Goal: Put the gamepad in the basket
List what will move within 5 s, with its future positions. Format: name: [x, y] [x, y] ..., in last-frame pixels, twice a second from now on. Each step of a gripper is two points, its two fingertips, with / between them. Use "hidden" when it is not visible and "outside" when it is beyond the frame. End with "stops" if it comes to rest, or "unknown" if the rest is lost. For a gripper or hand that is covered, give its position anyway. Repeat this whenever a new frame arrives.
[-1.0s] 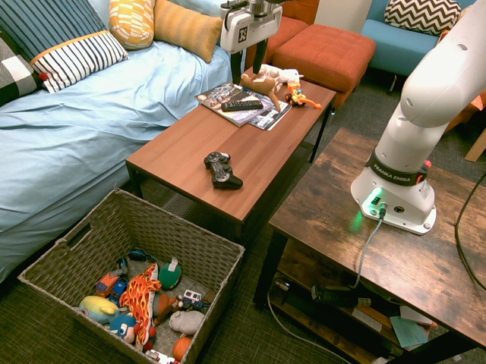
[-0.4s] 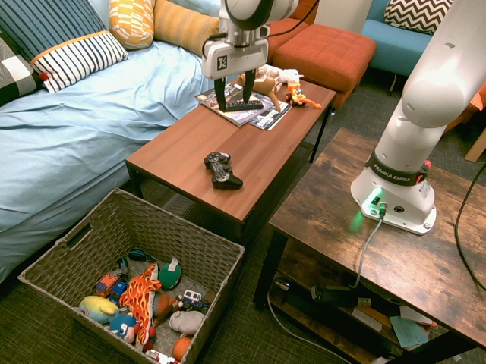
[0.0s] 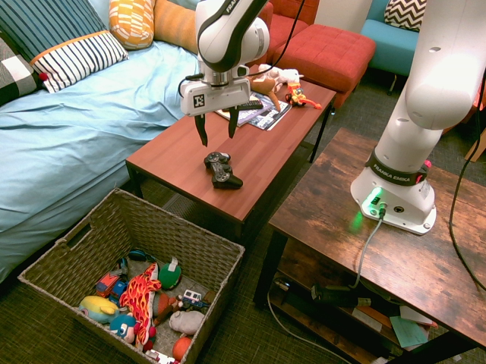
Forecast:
black gamepad: [222, 171] [222, 171] [222, 171] [222, 171] [222, 170] [219, 166] [199, 157] [158, 193] [146, 223] [142, 250] [140, 266]
gripper: [232, 133]/[209, 140] [234, 149]/[211, 155] [233, 162]/[209, 168] [229, 169]/[205, 173] [230, 169]/[206, 174] [223, 168]/[208, 171] [206, 154]/[191, 159] [160, 177]/[143, 188] [144, 231]/[130, 246] [142, 251]/[128, 264] [140, 254]/[122, 271]

